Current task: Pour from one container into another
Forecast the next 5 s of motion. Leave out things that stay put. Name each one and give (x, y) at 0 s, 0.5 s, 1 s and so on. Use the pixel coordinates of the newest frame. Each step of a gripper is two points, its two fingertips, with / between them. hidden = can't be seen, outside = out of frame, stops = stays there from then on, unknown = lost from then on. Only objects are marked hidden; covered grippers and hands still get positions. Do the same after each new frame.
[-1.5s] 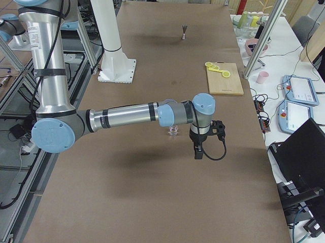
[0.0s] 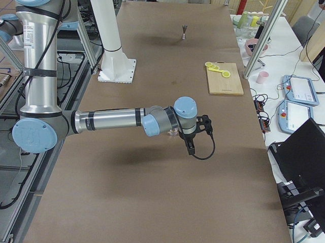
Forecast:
robot's left gripper: outside (192, 1)/(190, 5) (194, 5)/(192, 10) (192, 12)/(190, 18) (190, 13)/(188, 19) (187, 16)/(185, 21) (184, 18)/(183, 24) (184, 21)/(182, 26) (184, 21)/(182, 26) (180, 24)/(179, 29) (179, 25)/(178, 29)
robot's right gripper: (186, 136)/(191, 152) (183, 126)/(189, 140) (180, 117)/(187, 130) (178, 115)/(187, 127) (179, 116)/(188, 127) (178, 116)/(186, 128) (177, 117)/(184, 129) (174, 120)/(181, 131) (173, 123)/(181, 133) stops

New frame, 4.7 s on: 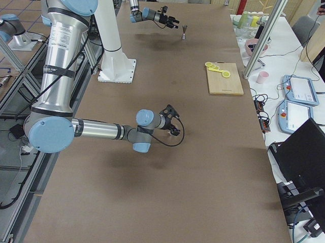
small clear glass cup: (174, 130) (174, 130) (174, 130) (174, 130) (174, 130) (174, 130) (174, 130) (175, 127) (179, 119) (183, 111) (188, 103)
robot's left gripper: (179, 24)/(178, 29) (179, 25)/(178, 30) (179, 27)/(178, 32) (180, 29)/(180, 34) (182, 28)/(182, 33) (185, 28)/(185, 33) (187, 28)/(188, 33) (188, 30)/(188, 35) (187, 31)/(188, 35) stops
robot's right gripper: (171, 121)/(179, 131) (171, 122)/(180, 133) (173, 124)/(182, 134) (173, 123)/(181, 133) (171, 124)/(179, 133) (172, 126)/(178, 134) (172, 127)/(178, 133) (173, 128)/(178, 133) (173, 122)/(178, 127) (182, 109)/(187, 113) (188, 100)/(194, 104)

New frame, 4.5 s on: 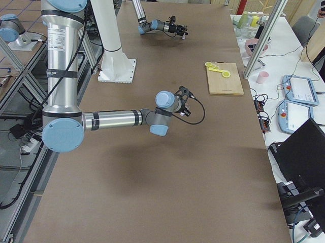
small clear glass cup: (184, 110) (188, 102) (193, 95) (195, 91) (196, 88) (196, 85) (197, 81) (197, 78) (196, 76) (195, 74) (193, 72)
robot's left gripper: (187, 31)/(188, 36) (188, 33)/(188, 34) (188, 33)/(188, 34) (188, 34)/(188, 34) (188, 37)/(188, 39) (189, 44)/(189, 45) (192, 50)/(191, 51) (193, 59)/(191, 60) (193, 65)/(191, 66) (193, 68)/(191, 69) (196, 67)/(194, 67)
robot's right gripper: (183, 107)/(188, 112) (188, 99)/(194, 103) (192, 93)/(199, 95) (191, 90)/(198, 92) (193, 87)/(200, 89) (194, 86)/(202, 87) (195, 83)/(202, 85) (195, 78)/(202, 79) (193, 76)/(201, 77) (192, 74)/(199, 75) (190, 72)/(197, 73)

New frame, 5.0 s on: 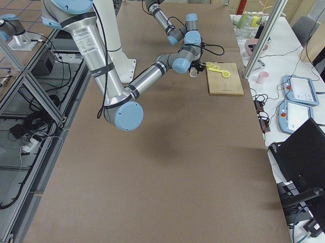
small clear glass cup: (193, 72) (193, 71) (192, 71) (191, 70) (189, 69) (188, 69) stops
robot's left gripper: (196, 67)/(194, 67) (196, 69)/(194, 69) (193, 72)/(190, 72) (189, 75)/(187, 75) (188, 77)/(186, 77) stops
robot's right gripper: (191, 72)/(198, 73) (189, 72)/(196, 73) (188, 71)/(195, 72) (188, 71)/(194, 72) (186, 70)/(193, 71) (184, 71)/(191, 72) (183, 71)/(190, 72) stops

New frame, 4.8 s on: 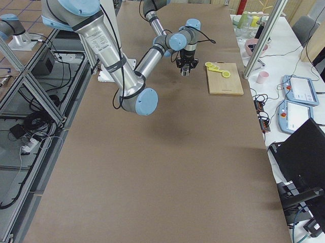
small clear glass cup: (186, 68) (187, 68) (188, 68) (189, 68) (189, 69) (188, 71) (190, 80) (192, 91) (193, 106) (195, 117) (196, 122)
metal jigger: (186, 71) (186, 71) (186, 71) (186, 71) (187, 71) (187, 71) hidden hidden hidden (186, 46) (182, 36)
robot's left gripper: (188, 78)/(185, 78) (188, 78)/(185, 78) (188, 78)/(185, 78) (188, 78)/(185, 78) (188, 78)/(185, 78) (189, 77)/(186, 77) (190, 74)/(187, 74) (192, 69)/(190, 69) (192, 62)/(190, 63) (190, 53)/(188, 54) (181, 38)/(180, 40)
robot's right gripper: (181, 73)/(188, 73) (184, 72)/(190, 73) (184, 72)/(191, 72) (184, 72)/(191, 72) (185, 71)/(192, 71) (185, 73)/(192, 73) (188, 77)/(195, 77) (188, 90)/(195, 91) (191, 103)/(198, 105) (193, 117)/(200, 121) (194, 122)/(201, 126)

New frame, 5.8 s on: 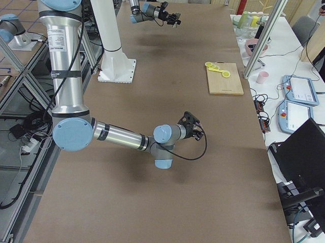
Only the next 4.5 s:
small clear glass cup: (198, 131) (195, 131) (192, 130) (191, 130) stops
metal jigger: (176, 21) (177, 23) (178, 25) (179, 27) (180, 28) (180, 30) (181, 31) (181, 32) (181, 33) (182, 34)
robot's left gripper: (181, 24)/(180, 26) (182, 27)/(182, 28) (183, 28)/(183, 29) (183, 30)/(183, 31) (184, 30)/(184, 31) (185, 32)/(185, 33) (186, 33)/(186, 34) stops
robot's right gripper: (197, 127)/(203, 132) (194, 125)/(199, 131) (190, 127)/(195, 132) (189, 127)/(194, 133) (188, 127)/(193, 132) (188, 127)/(193, 132) (188, 126)/(193, 132) (185, 124)/(194, 134) (184, 123)/(193, 133) (177, 130)/(187, 141)

